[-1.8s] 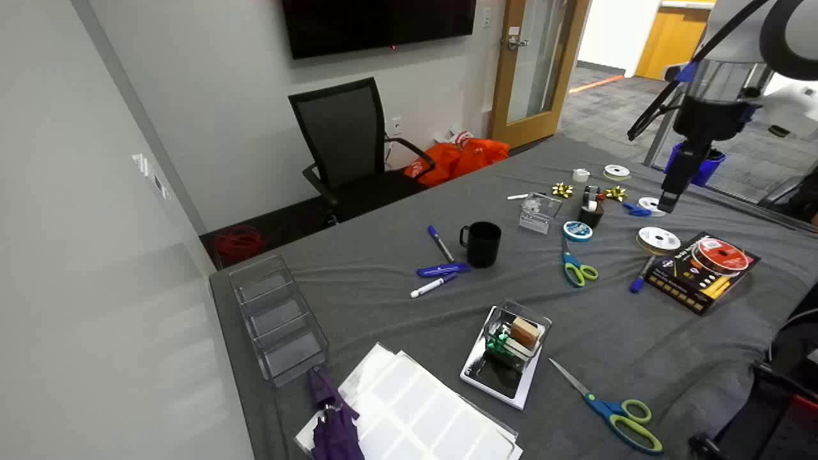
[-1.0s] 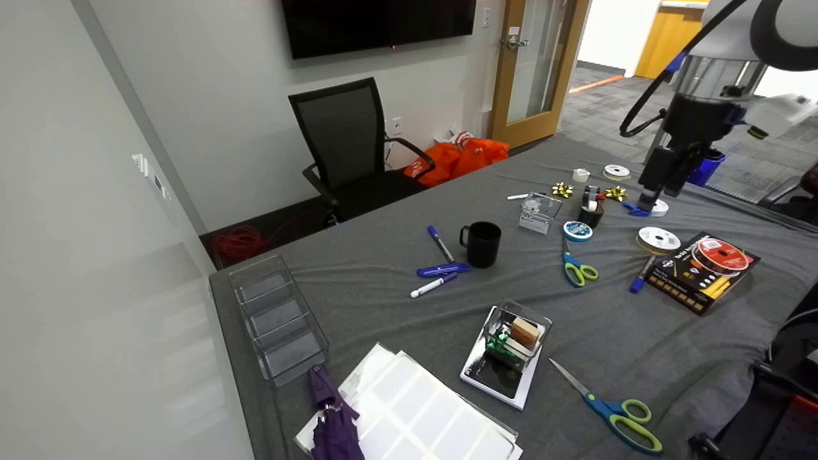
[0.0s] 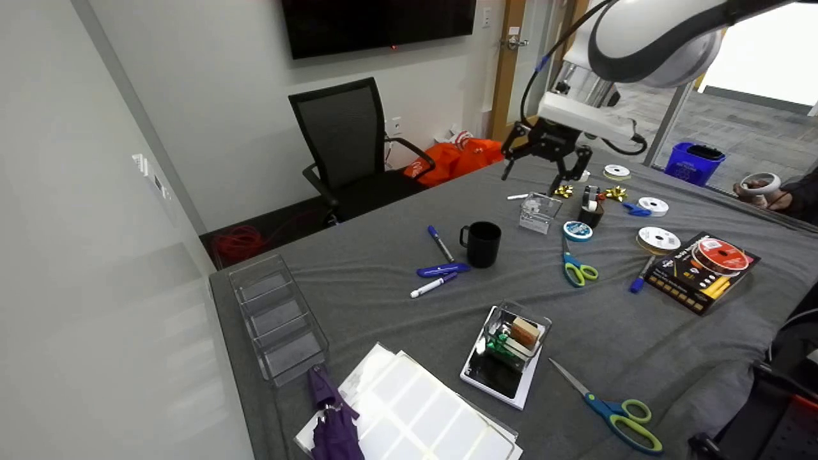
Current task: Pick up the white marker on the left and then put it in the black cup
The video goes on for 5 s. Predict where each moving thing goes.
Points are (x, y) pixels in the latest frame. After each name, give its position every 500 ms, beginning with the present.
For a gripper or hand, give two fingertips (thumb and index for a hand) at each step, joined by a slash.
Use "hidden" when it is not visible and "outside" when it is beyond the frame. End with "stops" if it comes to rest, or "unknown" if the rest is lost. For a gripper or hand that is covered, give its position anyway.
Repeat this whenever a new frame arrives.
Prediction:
human hand: (753, 187)/(739, 190) (752, 201)/(739, 204) outside outside outside (795, 165)/(780, 167) outside outside outside outside outside
gripper: (548, 192)/(507, 177) (498, 218)/(465, 197) (483, 220)/(452, 199) (475, 227)/(445, 205) (456, 258)/(429, 237) (456, 272)/(433, 252) (448, 281)/(426, 261) (447, 287)/(426, 268) (444, 289)/(428, 275) (443, 289)/(429, 276) (440, 287)/(434, 282)

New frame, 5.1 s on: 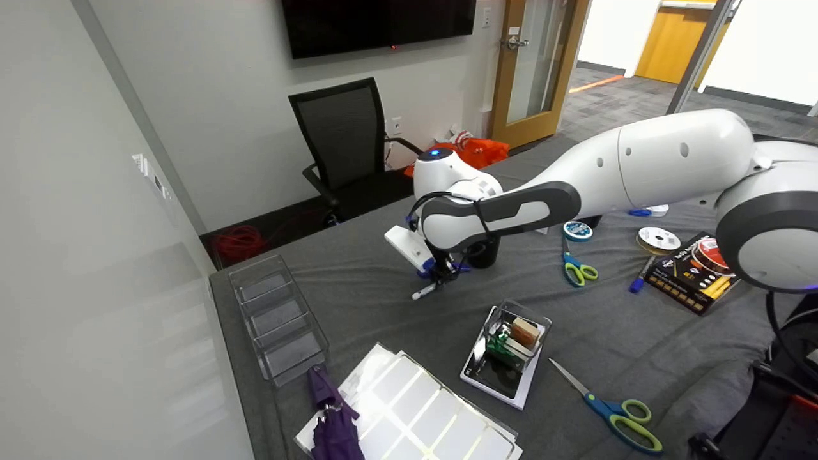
white marker with purple cap: (435, 286) (433, 284) (429, 255) (423, 224) (442, 219) (454, 216) (459, 211) (470, 211) (475, 222) (473, 228) (474, 229)
gripper: (439, 286)/(435, 283) (438, 285)/(434, 281) (422, 259)/(418, 255) (426, 226)/(422, 222) (452, 225)/(447, 221) (462, 219)/(457, 215) (464, 217)/(459, 213) (475, 214)/(472, 210) (483, 227)/(479, 223) (476, 232)/(473, 228) (477, 231)/(473, 227)

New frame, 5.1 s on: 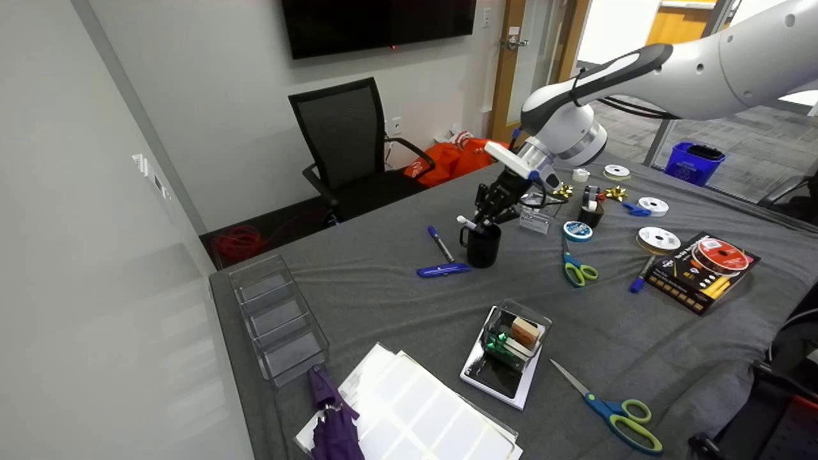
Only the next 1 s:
gripper: (478, 231)/(474, 227) (487, 233)/(476, 223) (496, 232)/(474, 213)

